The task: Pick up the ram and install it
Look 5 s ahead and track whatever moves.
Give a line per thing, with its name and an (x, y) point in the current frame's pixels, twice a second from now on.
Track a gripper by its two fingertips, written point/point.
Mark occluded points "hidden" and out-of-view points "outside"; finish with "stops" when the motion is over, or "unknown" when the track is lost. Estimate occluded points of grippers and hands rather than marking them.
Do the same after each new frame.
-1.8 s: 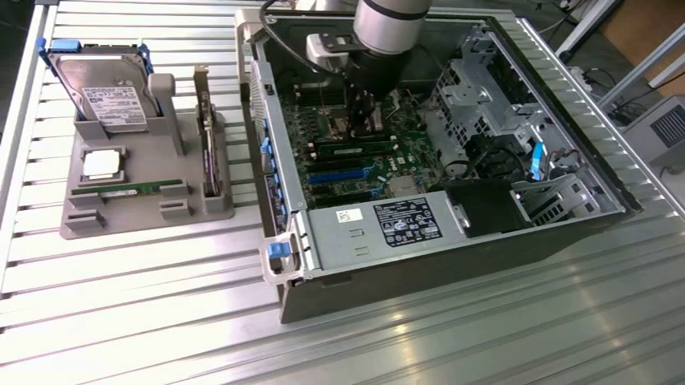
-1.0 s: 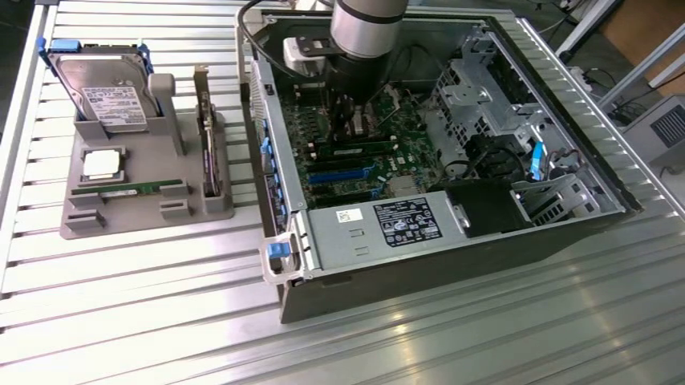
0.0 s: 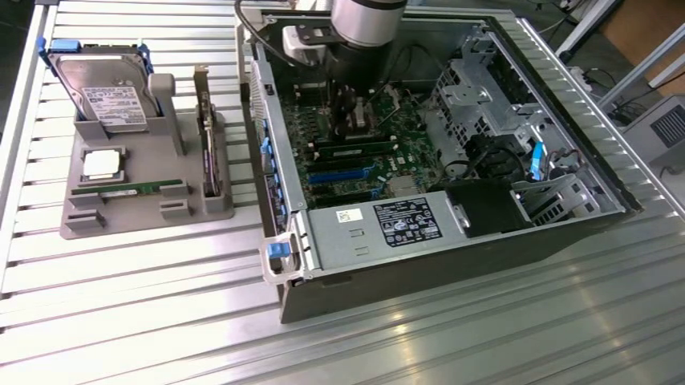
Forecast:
gripper: (293, 233)/(293, 233) (312, 232)/(312, 232) (326, 232)/(326, 232) (335, 230)/(335, 230) (343, 223)/(343, 223) (358, 221)/(358, 221) (375, 220)/(376, 220) (383, 218)/(383, 218) (390, 214)/(390, 214) (395, 205)/(395, 205) (397, 201)/(397, 201)

